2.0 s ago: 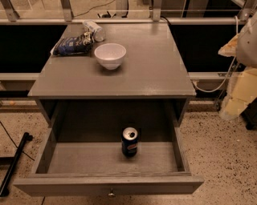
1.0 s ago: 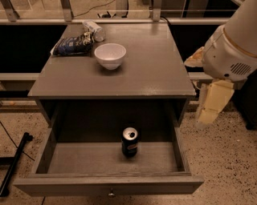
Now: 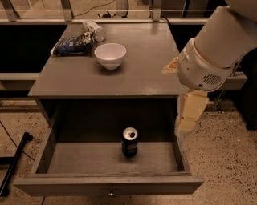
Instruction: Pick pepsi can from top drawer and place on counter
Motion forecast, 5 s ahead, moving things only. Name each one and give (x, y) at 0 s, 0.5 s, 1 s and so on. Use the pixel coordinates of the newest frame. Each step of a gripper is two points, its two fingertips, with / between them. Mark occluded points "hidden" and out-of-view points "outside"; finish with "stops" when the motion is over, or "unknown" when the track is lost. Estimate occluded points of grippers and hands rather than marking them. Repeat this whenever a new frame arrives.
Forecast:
robot gripper with yellow fingers: (162, 72)/(181, 135) (155, 87)/(166, 148) (147, 106)/(149, 166) (147, 100)/(145, 160) (147, 108)/(143, 164) (144, 116)/(137, 167) (138, 121)/(129, 165) (138, 121)/(129, 166) (135, 123)/(126, 166) (131, 121)/(122, 164) (128, 120)/(119, 159)

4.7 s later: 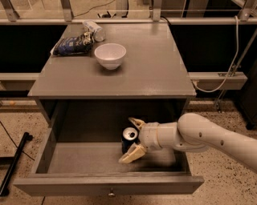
blue pepsi can: (130, 142) (130, 142) (129, 143) (127, 142) (122, 139) (116, 128) (115, 123) (124, 110) (132, 90) (140, 69) (151, 58)
robot gripper with yellow fingers: (129, 119)/(120, 161) (127, 121)/(119, 158) (124, 125)/(118, 153) (120, 126)/(116, 149) (115, 125)/(112, 145) (108, 113)/(103, 132) (107, 108)/(102, 128) (116, 94)/(111, 114) (124, 72)/(119, 92) (134, 51)/(128, 69) (146, 39)/(139, 55)

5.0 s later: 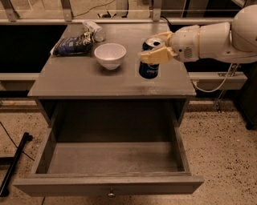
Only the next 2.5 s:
blue pepsi can: (151, 58) (151, 62) (151, 66) (151, 69) stops
robot gripper with yellow fingers: (146, 39)/(139, 55) (146, 44)/(139, 59) (147, 49)/(139, 63) (150, 51)/(141, 67) (159, 47)/(146, 73) (168, 44)/(152, 78)

